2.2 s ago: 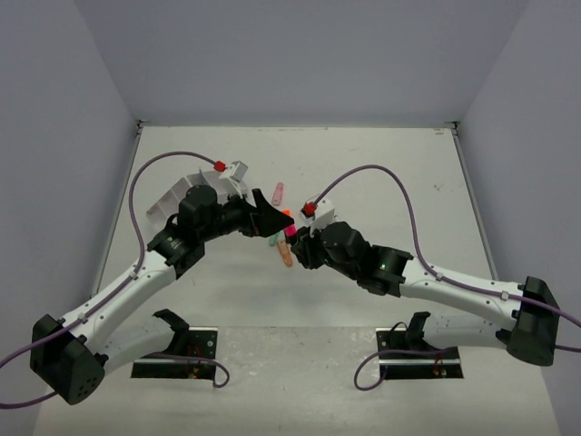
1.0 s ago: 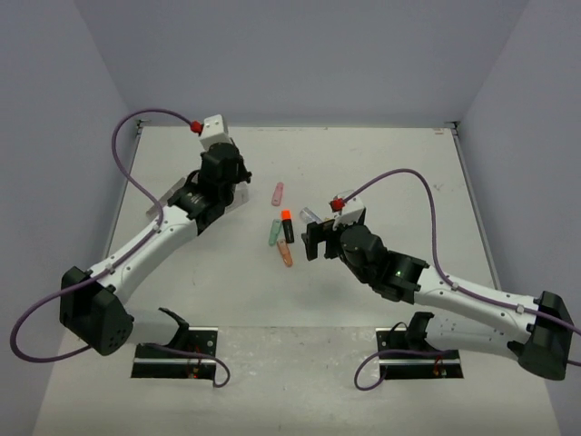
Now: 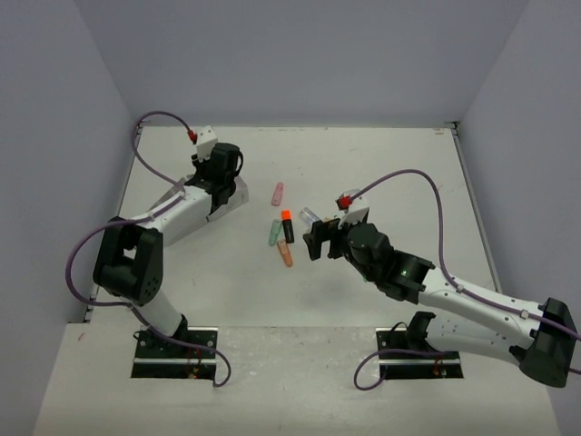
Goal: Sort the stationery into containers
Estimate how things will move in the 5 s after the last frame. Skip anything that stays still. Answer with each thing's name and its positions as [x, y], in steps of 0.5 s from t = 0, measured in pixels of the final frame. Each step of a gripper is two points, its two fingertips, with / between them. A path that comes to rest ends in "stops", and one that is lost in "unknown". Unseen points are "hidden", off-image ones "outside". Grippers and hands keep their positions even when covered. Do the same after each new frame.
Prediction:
black highlighter with orange cap: [288, 226] [288, 226] hidden hidden hidden [294, 219] [288, 226] [287, 221] [256, 178] hidden hidden
robot's left gripper: [206, 173]/[216, 169] [207, 167]/[238, 156] [192, 201]/[225, 195] [192, 213]/[225, 211] [199, 219]/[232, 217] [240, 207]/[266, 207] [277, 205]/[291, 208] [289, 207]/[291, 207] [209, 152]/[212, 150] [199, 161]/[203, 159] [194, 165]/[215, 154]
robot's right gripper: [304, 235]/[335, 225] [285, 238]/[312, 230] [281, 232]/[299, 229] [284, 232]/[297, 229] [287, 232]/[293, 231] [293, 228]/[299, 226] [288, 237]/[294, 233] [283, 238]/[307, 224] [302, 237]/[333, 226] [301, 238]/[331, 227] [290, 247]/[312, 238]

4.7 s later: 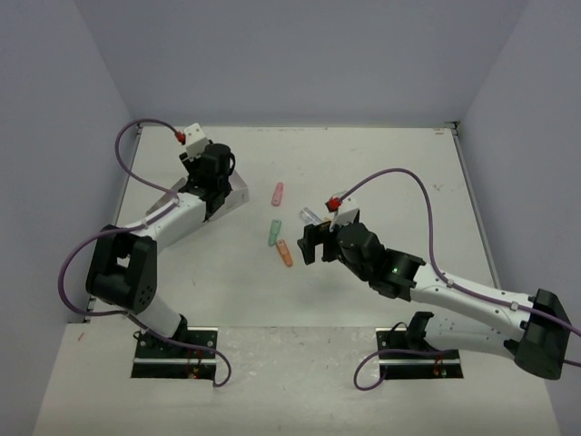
translucent orange cutter: [285, 253] [285, 253] [285, 253] [288, 247] [291, 240] [280, 224] [259, 204] [238, 183] [235, 183] [231, 183] hidden
robot's left gripper: [195, 166]/[208, 159] [191, 161]/[220, 146] [198, 193]/[229, 187] [231, 211]/[256, 210] [284, 223]/[294, 224] [292, 219]/[294, 219] [226, 152]/[230, 151] [217, 161]/[229, 157] [194, 146]/[225, 133] [187, 187]/[219, 179] [221, 214]/[249, 209]
robot's right gripper: [299, 240]/[329, 229] [281, 247]/[294, 242] [280, 259]/[291, 254] [295, 259]/[300, 257] [290, 244]/[294, 241] [283, 248]/[310, 231] [294, 238]/[324, 226] [293, 241]/[323, 229] [260, 231]/[290, 227] [268, 237]/[287, 237] [293, 244]/[298, 244]

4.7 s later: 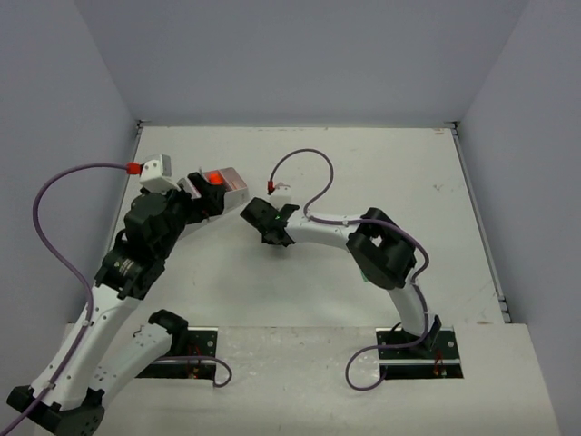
translucent green cutter: hidden hidden hidden [293, 228] hidden hidden hidden [235, 183] stops
robot's left gripper: [192, 193]/[223, 186] [240, 216]/[265, 213] [294, 225]/[302, 225] [285, 188]/[288, 188] [227, 158]/[230, 157] [219, 169]/[235, 164] [186, 147]/[219, 136] [180, 192]/[214, 190] [189, 200]/[221, 202] [187, 196]/[219, 202] [183, 194]/[216, 202]
robot's right gripper: [273, 236]/[283, 236] [295, 245]/[301, 244] [293, 240]/[297, 237] [292, 241]/[320, 229] [298, 240]/[327, 230] [296, 243]/[326, 233] [262, 202]/[292, 199] [261, 191]/[285, 190] [264, 203]/[288, 203] [275, 200]/[291, 200] [275, 205]/[293, 206]

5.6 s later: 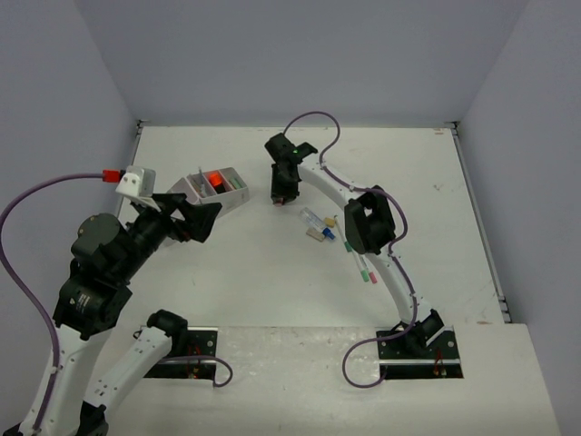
translucent pink cutter: [280, 193] [285, 206] [291, 234] [270, 242] [251, 251] [242, 252] [242, 252] [246, 252] [263, 252] [278, 250] [277, 232]
robot's left gripper: [187, 194]/[219, 203] [184, 194]/[217, 204] [219, 208]/[247, 209] [250, 215]/[269, 212] [273, 217]/[274, 217] [221, 192]/[230, 189] [156, 196]/[190, 183] [159, 203]/[194, 192] [194, 209]/[225, 205] [275, 232]/[288, 236] [285, 234]/[286, 234]
robot's right gripper: [277, 203]/[283, 203] [283, 209]/[289, 209] [288, 244]/[294, 243] [280, 241]/[286, 239] [271, 235]/[271, 235] [270, 242]/[283, 236] [234, 248]/[261, 244] [240, 252]/[252, 250] [274, 265]/[278, 264] [274, 251]/[278, 247] [283, 243]/[287, 239]

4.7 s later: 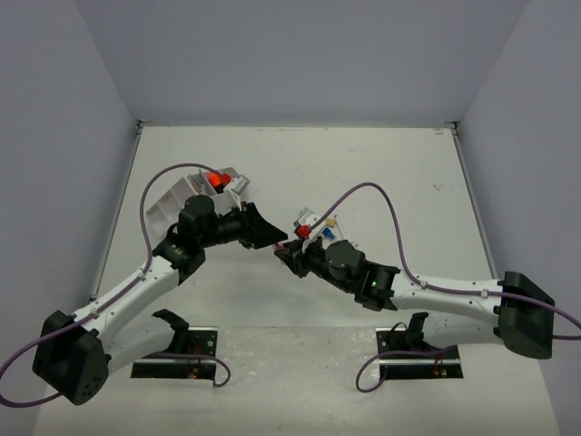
translucent pink cutter: [279, 248] [275, 221] hidden hidden hidden [233, 179] stops
clear bottle with blue cap: [317, 223] [317, 223] [317, 223] [317, 223] [317, 223] [317, 223] [317, 223] [318, 224] [317, 218] [316, 241] [317, 261]
robot's left gripper: [281, 233]/[287, 235] [285, 232]/[286, 233] [237, 159]/[238, 159] [220, 167]/[232, 163] [212, 150]/[242, 140] [203, 184]/[235, 183] [206, 210]/[237, 216] [207, 210]/[238, 218] [213, 210]/[243, 217] [247, 215]/[269, 221] [267, 220]/[286, 220]
robot's right gripper: [277, 249]/[280, 246] [281, 244]/[290, 237] [290, 249]/[319, 234] [291, 250]/[320, 235] [315, 227]/[345, 225] [334, 227]/[349, 225] [324, 231]/[332, 228] [322, 235]/[328, 232] [325, 235]/[330, 233] [320, 234]/[325, 231] [314, 245]/[318, 243]

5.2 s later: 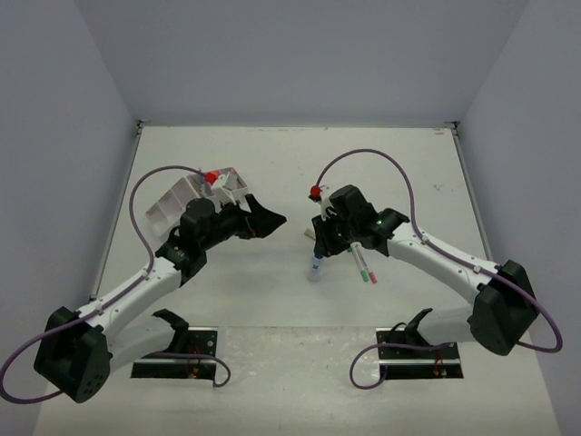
clear bottle with blue cap: [317, 264] [308, 253] [305, 247] [303, 244] [301, 239] [262, 199] hidden hidden hidden hidden [183, 208]
robot's left gripper: [265, 218]/[284, 218] [270, 235]/[288, 248] [292, 231]/[307, 260] [310, 232]/[314, 242] [306, 232]/[311, 241] [273, 203]/[282, 208] [155, 157]/[162, 149] [157, 170]/[163, 162] [161, 180]/[167, 173] [159, 181]/[173, 165] [166, 166]/[192, 147]
robot's right gripper: [316, 251]/[320, 248] [310, 242]/[314, 239] [308, 235]/[312, 232] [305, 237]/[309, 233] [297, 236]/[317, 221] [320, 218]/[351, 206] [327, 231]/[356, 219] [323, 231]/[350, 217] [320, 233]/[347, 219] [318, 233]/[345, 219] [320, 239]/[349, 231]

